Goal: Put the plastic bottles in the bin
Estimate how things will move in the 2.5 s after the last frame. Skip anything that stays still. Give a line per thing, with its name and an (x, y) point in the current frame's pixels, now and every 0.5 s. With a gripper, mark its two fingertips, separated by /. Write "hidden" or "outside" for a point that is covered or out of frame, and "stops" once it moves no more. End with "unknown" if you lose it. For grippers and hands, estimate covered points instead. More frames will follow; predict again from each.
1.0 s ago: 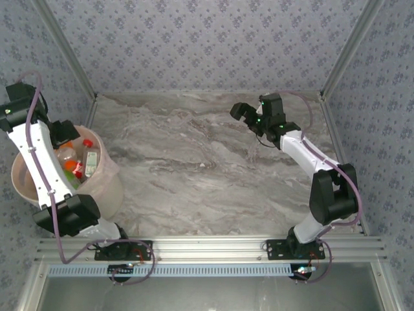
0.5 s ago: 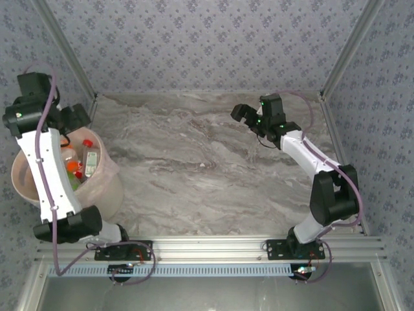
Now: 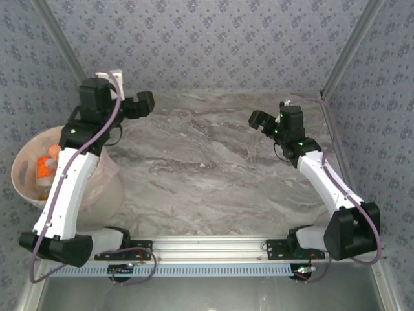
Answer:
white bin with plastic liner: (67, 174) (66, 174) (64, 174) (59, 175) stops
green plastic bottle: hidden hidden (60, 183) (54, 184) stops
bottle with orange label: (45, 172) (44, 172) (41, 172) (36, 171) stops
bottle with orange label: (58, 149) (57, 149) (55, 149) (50, 149) stops
robot's left gripper: (122, 98)/(148, 95) (143, 127)/(165, 129) (122, 147)/(145, 146) (122, 149)/(143, 149) (114, 150)/(136, 146) (114, 150)/(135, 146)
robot's right gripper: (254, 116)/(273, 126) (278, 129)/(299, 139) (292, 147)/(314, 157) (286, 145)/(307, 152) (277, 155)/(298, 158) (277, 145)/(299, 147)

